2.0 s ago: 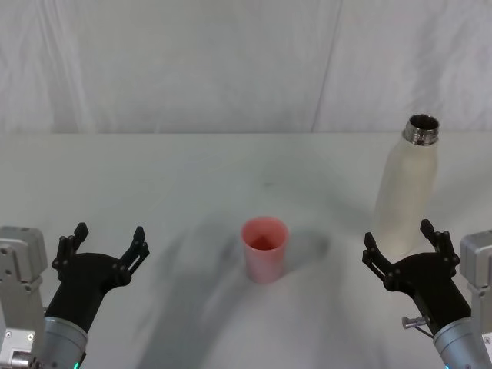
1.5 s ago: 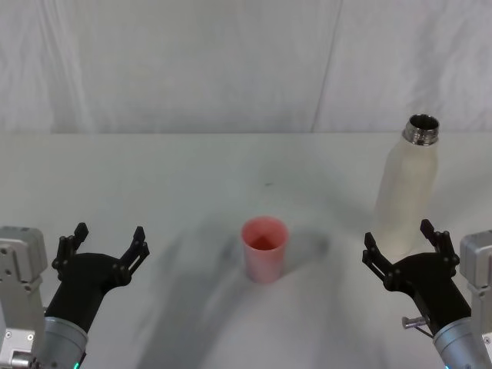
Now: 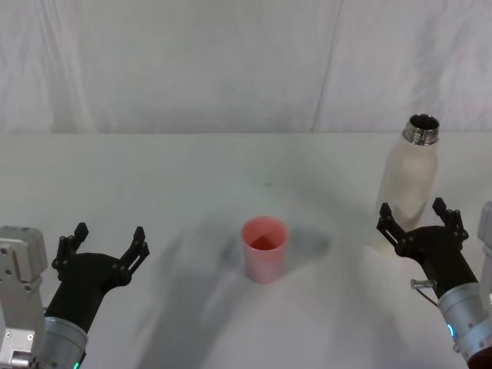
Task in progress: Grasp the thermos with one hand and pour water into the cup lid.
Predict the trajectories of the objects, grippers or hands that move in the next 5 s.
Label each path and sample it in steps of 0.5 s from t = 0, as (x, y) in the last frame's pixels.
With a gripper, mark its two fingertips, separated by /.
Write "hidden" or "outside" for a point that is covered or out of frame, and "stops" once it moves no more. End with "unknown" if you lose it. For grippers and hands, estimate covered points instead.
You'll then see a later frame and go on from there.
cream thermos bottle: (407, 189) (407, 189) (407, 189) (407, 189) (409, 188) (409, 188) (409, 181) (406, 159) (398, 159) (371, 169) (347, 185)
robot's right gripper: (385, 205)/(435, 202) (385, 196)/(434, 193) (381, 192)/(428, 188) (379, 188)/(426, 184) (379, 186)/(426, 182) (380, 186)/(425, 182) (380, 183)/(425, 179) (376, 159)/(422, 151) (371, 165)/(418, 150) (342, 181)/(383, 149) (323, 203)/(351, 163)

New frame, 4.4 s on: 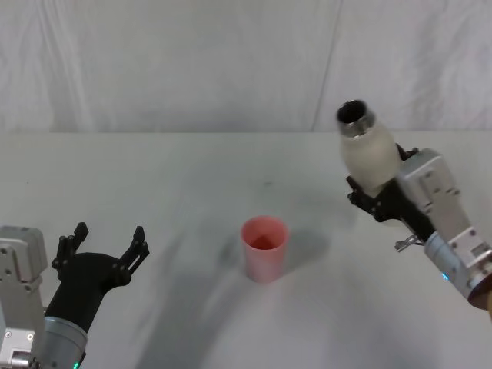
cream thermos bottle: (377, 165) (349, 182) (338, 196) (343, 196) (348, 195) (352, 194) (355, 190) (358, 186) stops
robot's right gripper: (350, 177)/(392, 149) (325, 200)/(355, 160) (324, 214)/(345, 172) (327, 216)/(341, 174) (336, 214)/(347, 173) (341, 211)/(351, 170) (344, 206)/(353, 165) (346, 202)/(355, 161) (347, 199)/(357, 158) stops

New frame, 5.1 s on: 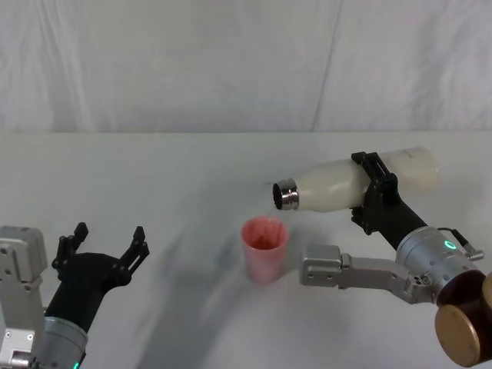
cream thermos bottle: (357, 182) (353, 183) (347, 179) (351, 169) (379, 156) (404, 149) (413, 154) (422, 159) (426, 164) (424, 171) (422, 178)
robot's right gripper: (346, 198)/(355, 157) (340, 201)/(352, 160) (330, 197)/(350, 155) (333, 183)/(363, 142) (351, 167)/(395, 134) (374, 158)/(424, 136) (388, 158)/(439, 141) (393, 159)/(444, 145) (393, 168)/(441, 158) (383, 179)/(429, 171) (389, 184)/(434, 177)

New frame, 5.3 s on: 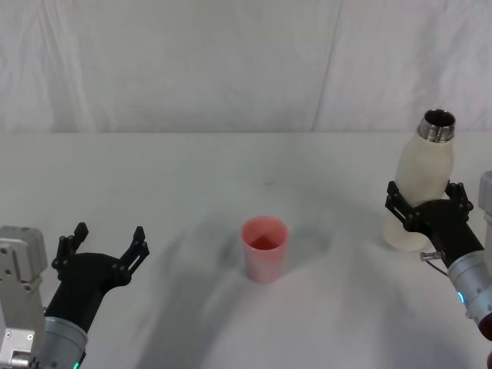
cream thermos bottle: (421, 182) (402, 184) (409, 184) (411, 187) stops
robot's right gripper: (392, 183)/(437, 176) (374, 185)/(418, 177) (380, 185)/(425, 177) (384, 187)/(429, 180) (385, 188)/(429, 182) (384, 188)/(431, 181) (383, 188)/(430, 182) (385, 188)/(433, 183) (388, 192)/(436, 187) (390, 201)/(440, 195) (395, 209)/(446, 202)

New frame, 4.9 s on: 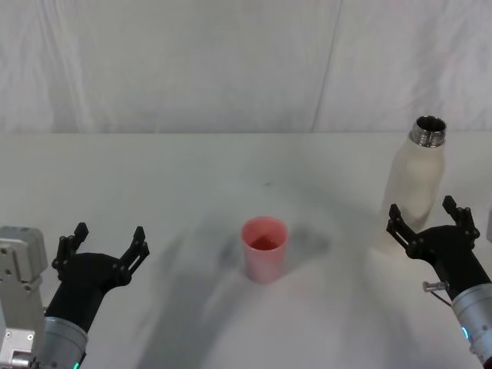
robot's right gripper: (394, 206)/(444, 200) (395, 216)/(446, 208) (383, 232)/(433, 222) (367, 245)/(416, 233) (362, 250)/(410, 239) stops

